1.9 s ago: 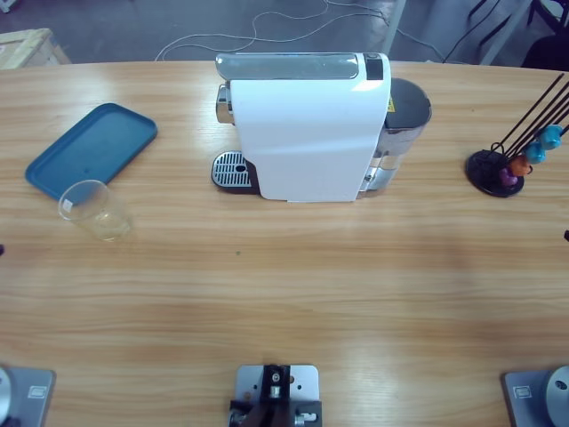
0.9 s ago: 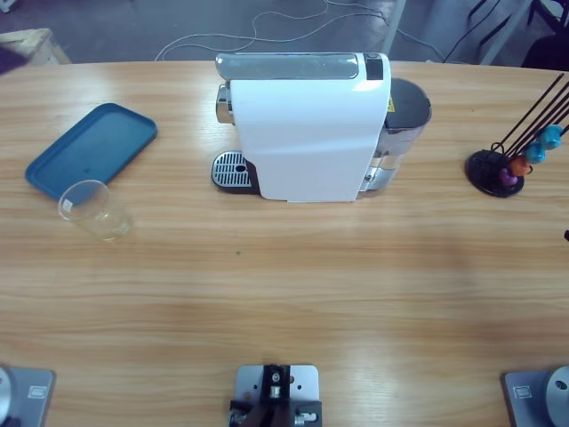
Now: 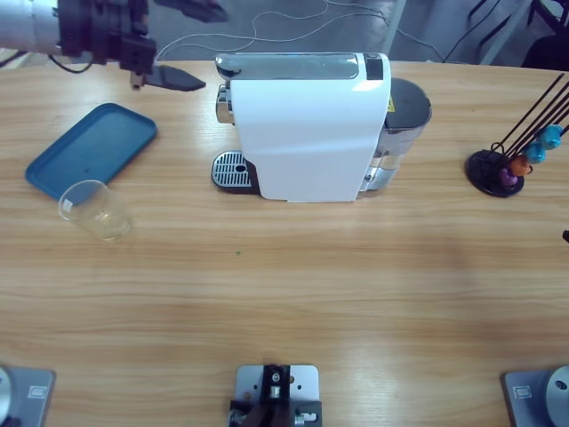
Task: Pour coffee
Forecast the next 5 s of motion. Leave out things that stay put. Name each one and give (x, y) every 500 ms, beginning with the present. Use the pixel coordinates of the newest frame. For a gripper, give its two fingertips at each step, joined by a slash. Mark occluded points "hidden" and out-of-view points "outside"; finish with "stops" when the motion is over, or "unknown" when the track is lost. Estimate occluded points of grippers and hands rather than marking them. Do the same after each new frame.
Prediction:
chrome coffee machine lever: (287, 66) (287, 66) (287, 66) (309, 51) (332, 36) (354, 21) stops
left gripper: (205, 85)/(228, 18) (219, 76)/(233, 38) (220, 66)/(229, 59) (179, 109)/(168, 91) (139, 153)/(107, 123) (99, 197)/(46, 155) (94, 198)/(42, 158) (91, 200)/(40, 161) (94, 204)/(44, 164) (95, 206)/(44, 166) (97, 211)/(46, 170)
right gripper: (563, 235)/(567, 196) (563, 235)/(567, 196) (563, 235)/(567, 196) outside outside outside outside (534, 149)/(567, 120) (541, 143)/(567, 119) (539, 143)/(567, 120) (534, 140)/(566, 125)

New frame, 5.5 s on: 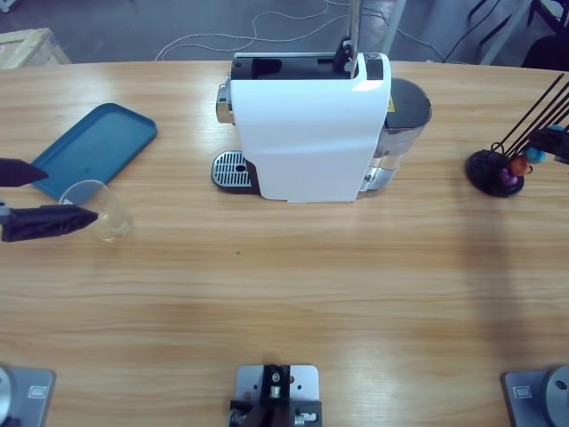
blue coffee capsule: (550, 137) (550, 137) (550, 137) (551, 137) (553, 138) (554, 139) hidden (427, 28) (263, 6) (234, 14) (240, 33)
left gripper: (99, 215)/(49, 175) (99, 218)/(49, 178) (100, 220)/(50, 180) (100, 220)/(50, 181) (101, 219)/(51, 181) (104, 221)/(54, 184) (106, 225)/(57, 188) (100, 231)/(52, 191) stops
right gripper: (528, 136)/(564, 129) (527, 137)/(564, 130) (530, 138)/(563, 130) (536, 139)/(560, 130) (539, 142)/(557, 130) (541, 141)/(557, 130) outside (413, 50)/(432, 26) (262, 23)/(271, 5) (238, 31)/(242, 14) (245, 53)/(249, 31)

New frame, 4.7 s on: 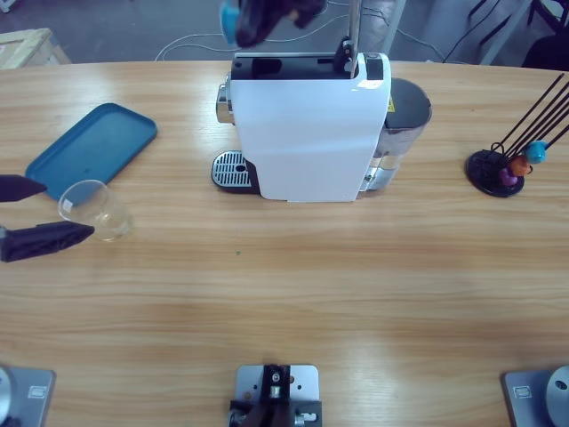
chrome coffee machine lever: (354, 21) (354, 21) (354, 21) (354, 21) (354, 21) (354, 21) (348, 21) (321, 31) (285, 51) (284, 58) (286, 61)
blue coffee capsule: (235, 23) (244, 39) (253, 55) hidden hidden hidden hidden hidden hidden hidden hidden
left gripper: (95, 229)/(48, 188) (97, 233)/(50, 192) (98, 237)/(52, 196) (100, 237)/(53, 196) (101, 236)/(54, 196) (96, 231)/(49, 189) (87, 224)/(41, 181) (86, 223)/(41, 179) (87, 221)/(40, 177) (91, 223)/(45, 180) (94, 222)/(47, 180)
right gripper: (239, 44)/(244, 23) (248, 59)/(252, 37) (258, 73)/(261, 51) (249, 76)/(256, 49) (235, 76)/(247, 43) (340, 82)/(334, 52) outside outside (244, 48)/(244, 39) (247, 58)/(247, 49) (251, 66)/(251, 57)

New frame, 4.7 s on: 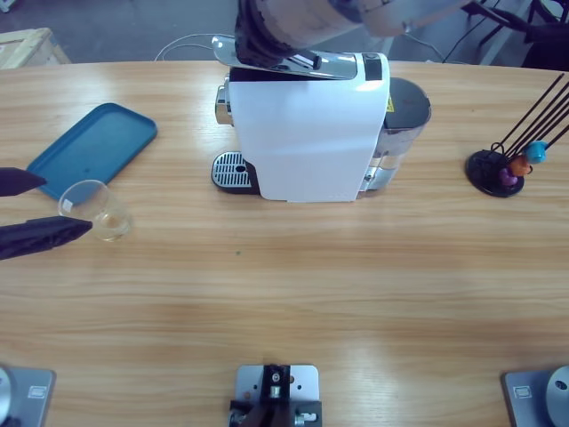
clear glass cup: (95, 210) (95, 210) (95, 210) (95, 210) (95, 210) (94, 209) (91, 209) (95, 206) (117, 175) (165, 140) (208, 150)
left gripper: (93, 224)/(47, 181) (94, 220)/(47, 179) (98, 217)/(51, 179) (106, 213)/(61, 181) (120, 209)/(76, 183) (121, 208)/(76, 187) (122, 207)/(76, 192) (130, 217)/(86, 186) (150, 196)/(117, 153) (190, 161)/(173, 118) (228, 169)/(216, 129)
right gripper: (250, 61)/(250, 52) (251, 69)/(251, 60) (260, 86)/(272, 61) (282, 116)/(325, 52) (300, 142)/(367, 47) (315, 154)/(380, 64) (326, 164)/(390, 77) (415, 178)/(488, 99) (508, 197)/(555, 133) (567, 216)/(567, 167) (559, 222)/(567, 173)

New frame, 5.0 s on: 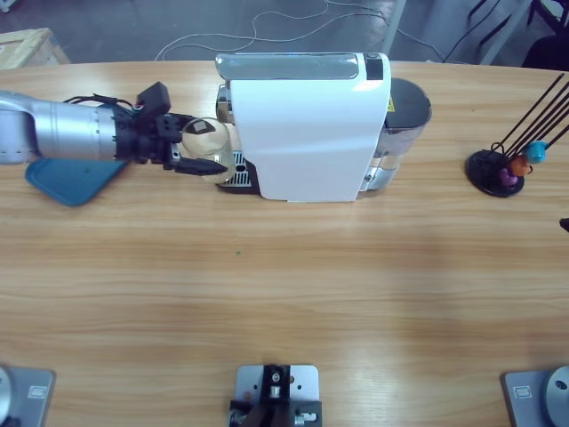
clear glass cup: (208, 150) (219, 143) (222, 153) stops
left gripper: (228, 169)/(216, 129) (238, 162)/(226, 120) (240, 169)/(228, 132) (242, 168)/(228, 132) (219, 170)/(201, 129) (196, 173)/(175, 125) (139, 185)/(105, 135) (132, 177)/(96, 127) (143, 176)/(107, 128) (148, 170)/(112, 123) (149, 168)/(112, 120)
right gripper: (559, 222)/(567, 173) (557, 215)/(567, 166) (557, 212)/(567, 163) (549, 210)/(567, 161) (547, 199)/(567, 152) (545, 189)/(567, 142) outside outside (376, 20)/(377, 15) (373, 34)/(374, 29) (372, 48)/(372, 43)

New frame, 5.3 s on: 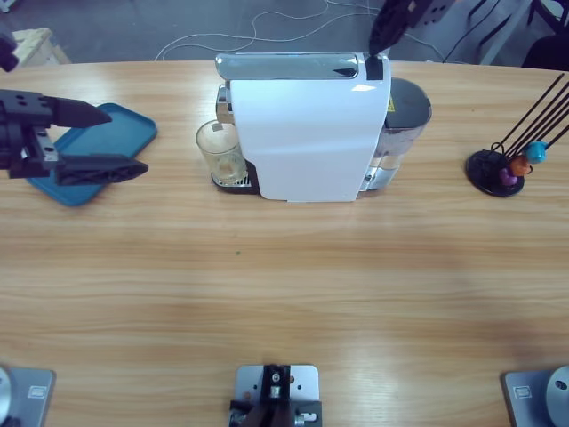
left gripper: (149, 167)/(112, 119) (150, 164)/(114, 117) (156, 169)/(119, 120) (156, 170)/(121, 121) (155, 168)/(118, 118) (139, 162)/(102, 108) (130, 196)/(97, 139) (132, 205)/(99, 148) (127, 197)/(92, 145) (128, 186)/(89, 140) (139, 181)/(99, 139)
right gripper: (371, 56)/(372, 51) (369, 46)/(370, 40) (372, 17)/(372, 11) (361, 20)/(363, 13) (383, 12)/(391, 0) (491, 197)/(545, 153) (509, 191)/(560, 143) (505, 190)/(557, 143) (504, 197)/(556, 148) (504, 200)/(555, 151) (503, 201)/(554, 152)

